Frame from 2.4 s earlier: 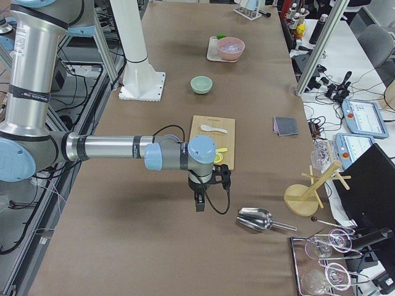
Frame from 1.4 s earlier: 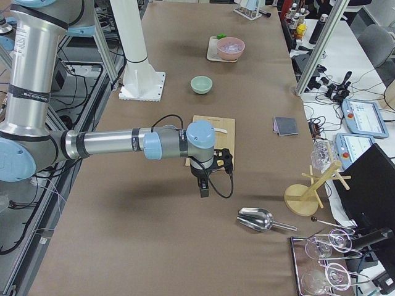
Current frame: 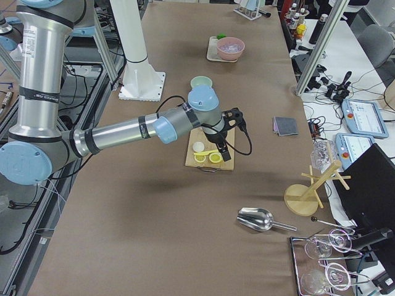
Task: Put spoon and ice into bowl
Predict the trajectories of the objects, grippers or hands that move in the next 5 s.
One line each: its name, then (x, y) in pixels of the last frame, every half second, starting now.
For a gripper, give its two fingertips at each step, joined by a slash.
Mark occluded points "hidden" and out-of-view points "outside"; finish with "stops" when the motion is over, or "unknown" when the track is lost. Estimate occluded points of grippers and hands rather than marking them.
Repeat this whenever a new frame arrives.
robot's left gripper: outside (240, 10)/(235, 14) (239, 27)/(233, 33) (237, 38)/(231, 43) (235, 42)/(231, 46) (233, 45)/(229, 48) (233, 46)/(229, 49) (232, 46)/(229, 48) (233, 45)/(231, 47) (217, 64)/(216, 64) (201, 81)/(200, 81)
robot's right gripper: (219, 142)/(227, 159) (226, 120)/(230, 136) (224, 114)/(226, 128) stops

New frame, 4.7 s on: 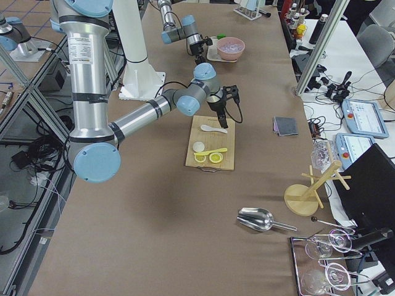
white spoon: (213, 129) (213, 129) (213, 129) (213, 129) (213, 129) (213, 129) (213, 129) (213, 129) (213, 128) (213, 125) (212, 106)
robot's left gripper: (206, 74)/(205, 75) (200, 82)/(199, 83) (201, 78)/(198, 79) (211, 64)/(207, 65) (235, 26)/(231, 29) outside/(235, 4) outside/(234, 0) stops
robot's right gripper: (224, 114)/(226, 127) (223, 114)/(226, 128) (224, 113)/(226, 126) (223, 113)/(224, 127) (221, 118)/(219, 130) (219, 119)/(217, 131) (222, 122)/(220, 132) (222, 126)/(220, 133) (220, 128)/(219, 133) (220, 126)/(219, 129) (221, 109)/(220, 111)

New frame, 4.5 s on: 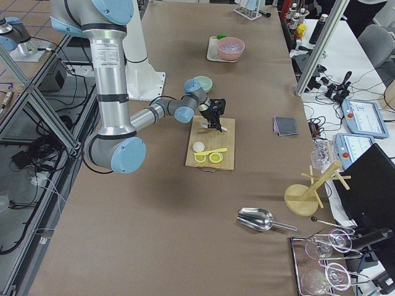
white spoon: (214, 126) (212, 108) (210, 89) (206, 84) (205, 86) (205, 88) (205, 88) hidden hidden hidden hidden
robot's left gripper: outside/(234, 0) outside/(233, 1) outside/(233, 1) outside/(233, 1) outside/(233, 1) outside/(233, 1) outside/(226, 4) outside/(219, 4) outside/(217, 1) stops
robot's right gripper: (220, 127)/(219, 129) (221, 111)/(220, 113) (215, 90)/(214, 92) (209, 83)/(208, 85) (208, 82)/(206, 87) (213, 74)/(209, 84) (224, 75)/(221, 85) (228, 80)/(227, 90) (234, 104)/(237, 114) (233, 146)/(239, 160) (220, 179)/(225, 197)

